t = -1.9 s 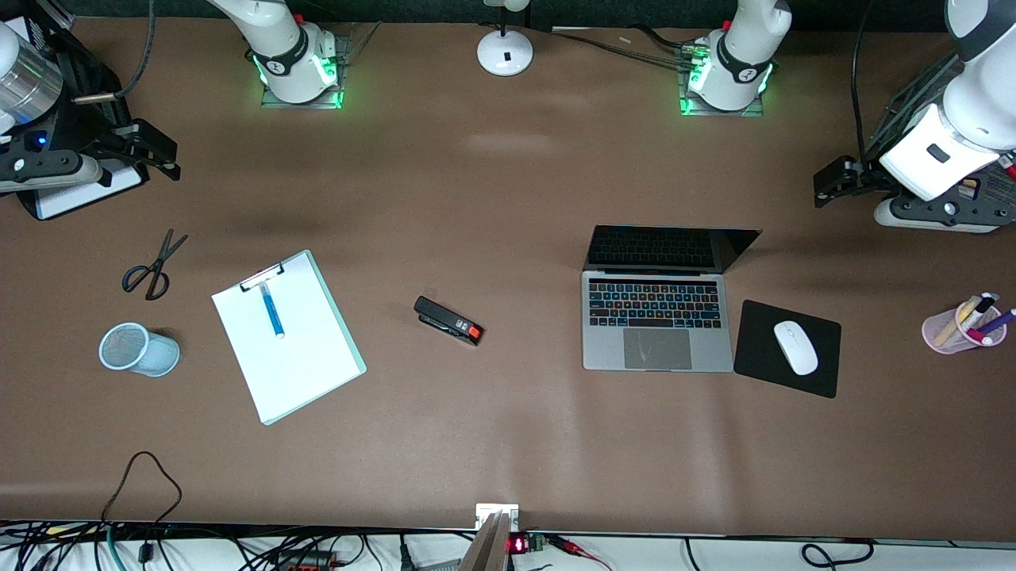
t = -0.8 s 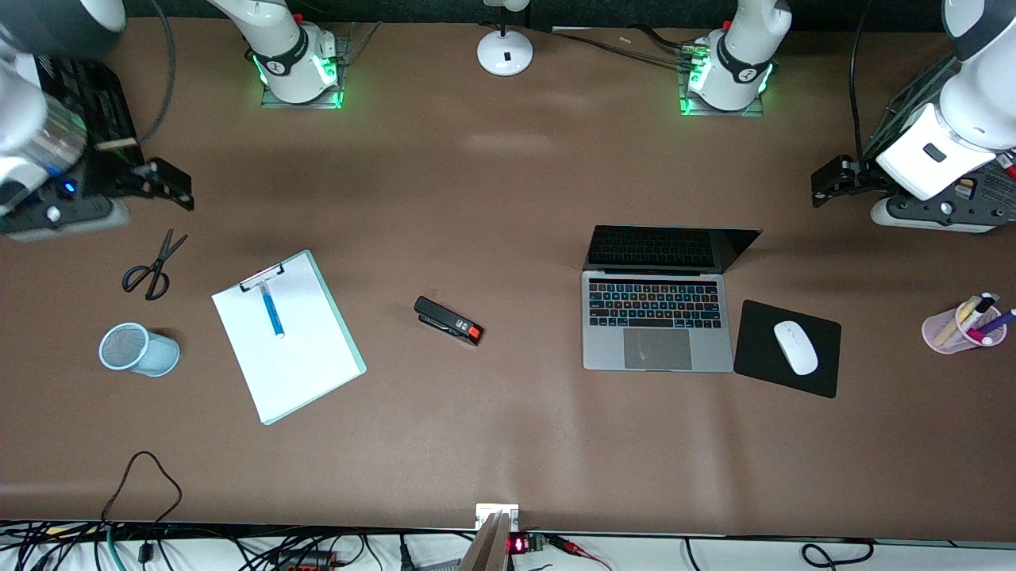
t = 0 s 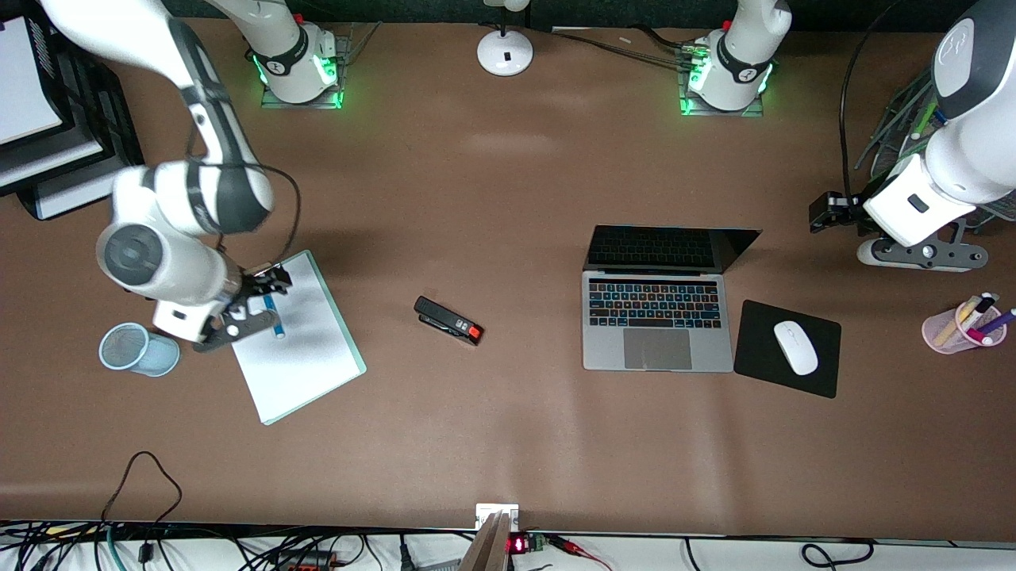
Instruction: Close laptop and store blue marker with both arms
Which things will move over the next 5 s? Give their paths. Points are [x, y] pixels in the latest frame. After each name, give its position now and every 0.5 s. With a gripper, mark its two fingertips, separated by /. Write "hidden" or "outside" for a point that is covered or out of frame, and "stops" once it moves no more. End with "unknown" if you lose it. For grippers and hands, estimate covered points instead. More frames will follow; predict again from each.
blue marker: [271, 309] [271, 309] [271, 309] [271, 309] [271, 309] hidden hidden hidden [133, 351] [124, 344] [132, 343]
silver laptop: [662, 298] [662, 298] [662, 298] [662, 298] [662, 298] [661, 303] [660, 311] [659, 317] stops
robot's left gripper: [812, 228]/[859, 232] [828, 220]/[831, 220] [800, 199]/[801, 199] [765, 196]/[765, 196] [704, 211]/[704, 211] [680, 216]/[680, 216] [672, 244]/[673, 244] [668, 281]/[669, 281] [668, 329]/[668, 329] [661, 352]/[661, 352] [655, 350]/[655, 350]
robot's right gripper: [236, 307]/[280, 290] [256, 326]/[282, 312] [259, 333]/[279, 321] [267, 336]/[284, 327] [272, 336]/[284, 329] [274, 339]/[281, 335] [241, 351]/[249, 346] [193, 355]/[202, 348] [147, 358]/[154, 348] [117, 346]/[122, 337] [129, 341]/[134, 332]

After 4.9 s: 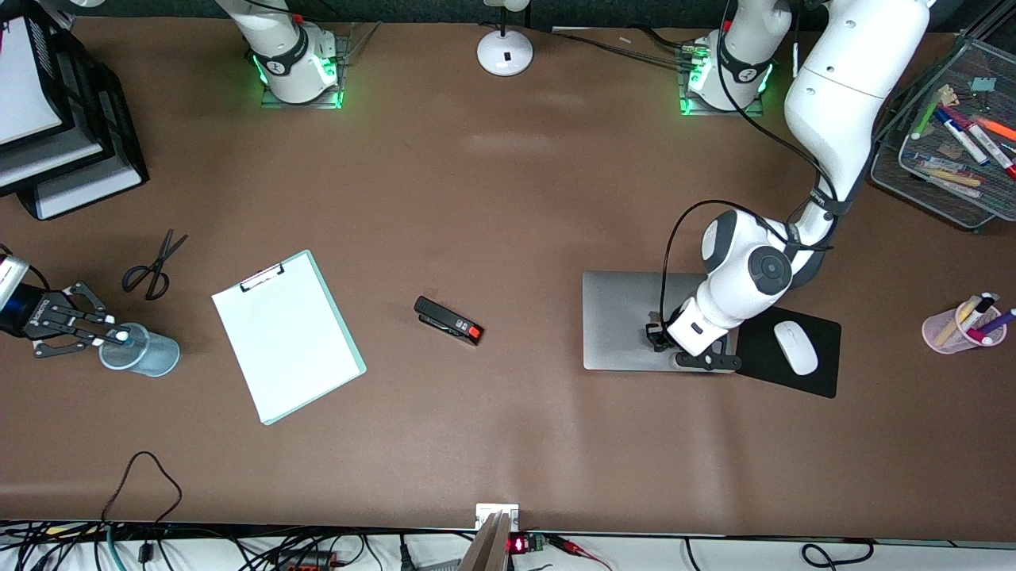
robot's left gripper: [655, 350]/[655, 350] [661, 355]/[661, 355] [693, 328]/[696, 329] [709, 291]/[739, 298] [734, 246]/[793, 259] [812, 233]/[876, 239] [818, 220]/[881, 225] stops
robot's right gripper: [127, 341]/[132, 332] [122, 348]/[134, 324] [96, 355]/[120, 307] [99, 328]/[132, 282] [131, 285]/[182, 256] [143, 232]/[204, 223] [84, 206]/[149, 202] [105, 209]/[167, 203] [99, 207]/[160, 202] stops

